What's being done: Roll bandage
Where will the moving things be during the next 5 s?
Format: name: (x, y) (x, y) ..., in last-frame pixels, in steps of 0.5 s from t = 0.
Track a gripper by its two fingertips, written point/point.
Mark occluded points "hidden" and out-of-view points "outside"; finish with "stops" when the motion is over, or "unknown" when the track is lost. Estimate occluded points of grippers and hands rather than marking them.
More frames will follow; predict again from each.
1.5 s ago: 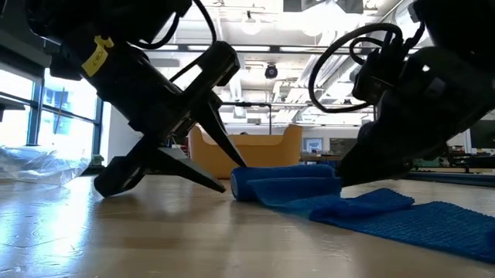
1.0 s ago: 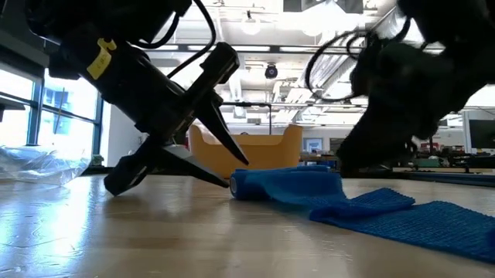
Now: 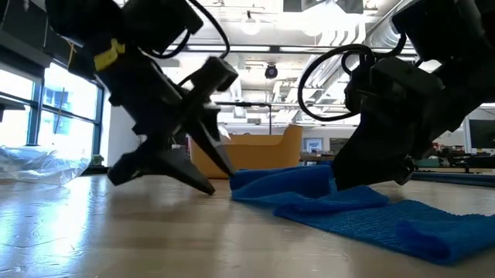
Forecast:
blue bandage: (354, 208) (356, 207) (358, 206) (360, 205) (362, 204) (305, 180) (289, 141) (288, 98) (286, 56) (311, 52) (312, 15)
robot's left gripper: (213, 192)/(231, 177) (219, 185)/(239, 167) (243, 190)/(265, 165) (263, 182)/(281, 156) (279, 172)/(283, 166) (254, 125)/(254, 125) (251, 128)/(252, 127) (218, 103)/(219, 103) (231, 95)/(232, 95) (273, 95)/(273, 95) outside
robot's right gripper: (327, 174)/(330, 186) (328, 173)/(332, 186) (328, 174)/(332, 186) (328, 174)/(331, 186) (333, 178)/(335, 189) (453, 101)/(407, 117) (326, 221)/(305, 207) outside outside outside (284, 59)/(284, 59)

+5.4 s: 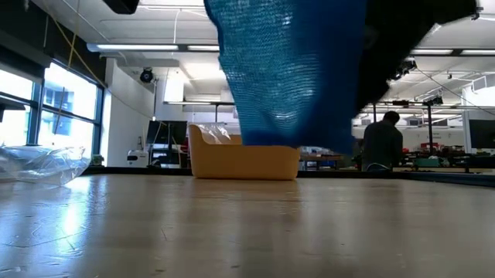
blue bandage: (290, 62) (292, 87) (346, 97) (311, 148) (321, 145) (331, 142) (311, 144) (297, 149) (288, 155) (325, 125) (329, 100)
robot's left gripper: outside outside outside (281, 107)/(281, 106) (276, 120)/(277, 119) (271, 124)/(271, 124) (283, 110)/(283, 109) (271, 106)/(272, 106) (266, 117)/(266, 117) (260, 119)/(260, 119) (262, 122)/(262, 122)
robot's right gripper: (288, 140)/(288, 140) (339, 145)/(325, 157) outside/(461, 63) outside/(453, 55) (310, 177)/(301, 166) (340, 198)/(339, 197) outside outside (344, 208)/(322, 194) (391, 211)/(390, 210) outside

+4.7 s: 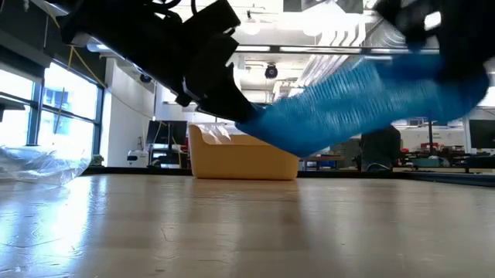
blue bandage: (352, 104) (313, 97) (273, 91) (268, 98) (303, 85) (307, 165) (310, 172) (336, 147) (367, 84) (363, 81) (360, 78)
robot's left gripper: (259, 122)/(259, 122) (259, 114)/(259, 114) (224, 74)/(224, 73) (222, 69)/(221, 68) outside (291, 156)/(292, 156) (292, 162)/(293, 161) (296, 148)/(296, 147) (309, 120)/(309, 120) (311, 93)/(312, 92) (313, 60)/(313, 58)
robot's right gripper: (448, 88)/(448, 88) outside (279, 69)/(279, 69) (278, 143)/(276, 146) outside/(394, 29) (372, 86)/(349, 93) (294, 209)/(290, 200) (405, 112)/(404, 112) outside outside (332, 42)/(332, 42)

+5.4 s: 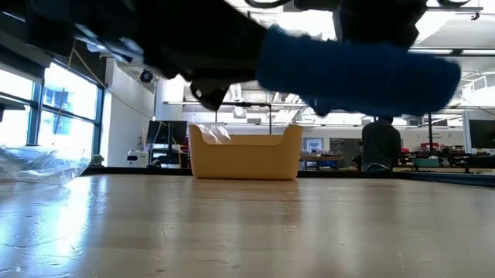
blue bandage: (357, 76) (354, 79) (350, 83) (346, 87) (342, 94) (337, 101) (333, 109) (330, 117) (338, 115) (364, 115) (391, 116)
robot's left gripper: (299, 60)/(299, 58) (281, 105)/(281, 104) (287, 99)/(287, 98) (297, 82)/(297, 80) (298, 76)/(298, 75) (295, 94)/(295, 93) (293, 100)/(293, 99) (291, 106)/(291, 105) (293, 99)/(293, 98) (297, 89)/(297, 87) (210, 189)/(208, 188)
robot's right gripper: (317, 110)/(316, 113) (297, 108)/(298, 111) (350, 35)/(329, 60) (329, 74)/(309, 102) (352, 93)/(326, 121) (395, 77)/(365, 100) (374, 57)/(355, 73) (310, 108)/(303, 112) (315, 121)/(304, 124) (321, 163)/(316, 160) (406, 170)/(404, 169)

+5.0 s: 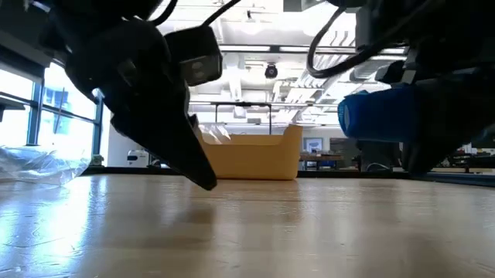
blue bandage: (391, 116) (381, 148) (371, 181) stops
clear plastic zip bag: (37, 164) (37, 164) (37, 164) (211, 171) (253, 172) (256, 173) (248, 159) (258, 139) (264, 126) (267, 117) (267, 114)
robot's left gripper: (210, 189)/(208, 188) (137, 123)/(135, 118) (29, 129)/(41, 135) (170, 121)/(175, 115) (216, 109)/(207, 115) (239, 166)/(231, 180) (241, 154)/(241, 155) (268, 99)/(268, 99) (280, 75)/(280, 75) (273, 41)/(273, 41) (273, 40)/(273, 40)
robot's right gripper: (406, 170)/(404, 169) (393, 197)/(375, 186) (391, 46)/(376, 59) (402, 10)/(383, 28) (385, 16)/(372, 34) (385, 12)/(372, 33) (382, 7)/(371, 30) (322, 20)/(298, 26) (316, 77)/(293, 68) (309, 68)/(286, 56) (301, 74)/(280, 55)

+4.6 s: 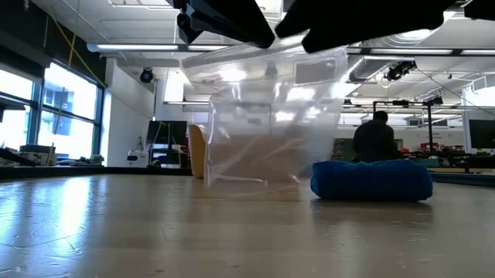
clear plastic zip bag: (268, 116) (267, 113) (267, 111) (267, 108) (244, 143) (220, 178) (221, 171) (232, 130) (236, 118) (235, 117) (236, 121)
robot's left gripper: (272, 43)/(272, 43) (274, 37)/(274, 37) (271, 36)/(271, 36) (262, 36)/(262, 36) (249, 43)/(252, 39) (183, 80)/(174, 77) (189, 40)/(178, 32) (213, 6)/outside (208, 55)/(195, 52) (199, 62)/(198, 62) (189, 93)/(189, 93)
robot's right gripper: (303, 48)/(280, 36) (309, 92)/(286, 73) (318, 88)/(298, 82) (304, 79)/(304, 79) (273, 32)/(271, 32) (279, 188)/(251, 161) (258, 209)/(247, 191) (247, 99)/(247, 99) (246, 81)/(246, 81) (246, 66)/(246, 66) (295, 9)/(273, 17)

